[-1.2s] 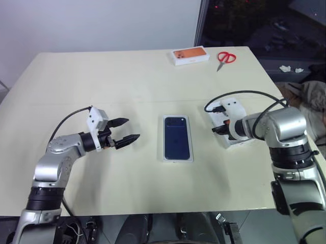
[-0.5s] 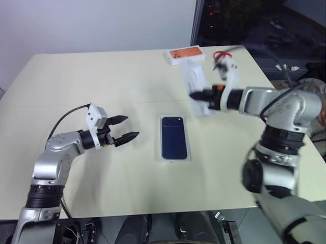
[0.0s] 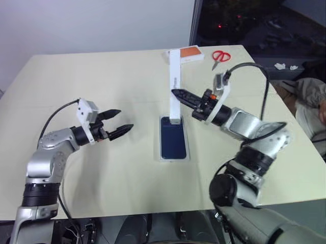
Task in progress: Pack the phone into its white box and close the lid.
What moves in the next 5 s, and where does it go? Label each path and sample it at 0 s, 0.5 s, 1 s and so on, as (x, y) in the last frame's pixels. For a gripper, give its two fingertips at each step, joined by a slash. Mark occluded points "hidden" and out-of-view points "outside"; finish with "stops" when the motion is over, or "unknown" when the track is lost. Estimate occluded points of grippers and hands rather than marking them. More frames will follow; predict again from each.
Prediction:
white phone box lid: (175, 86) (158, 118) (156, 125) (157, 130) (164, 131) (165, 131) (173, 136) (174, 137) (174, 137) (178, 136) (181, 135)
left gripper: (121, 111)/(133, 125) (117, 108)/(130, 120) (123, 115)/(132, 124) (136, 123)/(139, 126) (152, 128)/(153, 129) (156, 130)/(158, 131) (171, 128)/(172, 129) (143, 131)/(145, 131) (150, 140)/(151, 141) (158, 139)/(159, 140) (164, 135)/(165, 136)
right gripper: (171, 90)/(173, 93) (156, 116)/(157, 118) (154, 121)/(155, 124) (155, 125)/(157, 127) (164, 128)/(166, 130) (185, 116)/(187, 119) (188, 126)/(191, 128) (192, 127)/(195, 128) (193, 129)/(194, 130) stops

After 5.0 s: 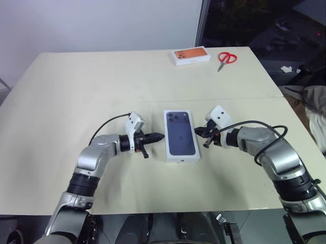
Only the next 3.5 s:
left gripper: (164, 135)/(165, 136) (163, 136)/(165, 137) (163, 135)/(165, 136) (164, 135)/(165, 136) (174, 125)/(175, 126) (170, 133)/(171, 134) (150, 129)/(155, 136) (124, 110)/(135, 126)
right gripper: (194, 130)/(194, 131) (192, 130)/(193, 132) (192, 132)/(192, 133) (191, 133)/(192, 134) (184, 125)/(184, 126) (185, 132)/(185, 133) (192, 140)/(196, 133) (200, 131)/(210, 112)

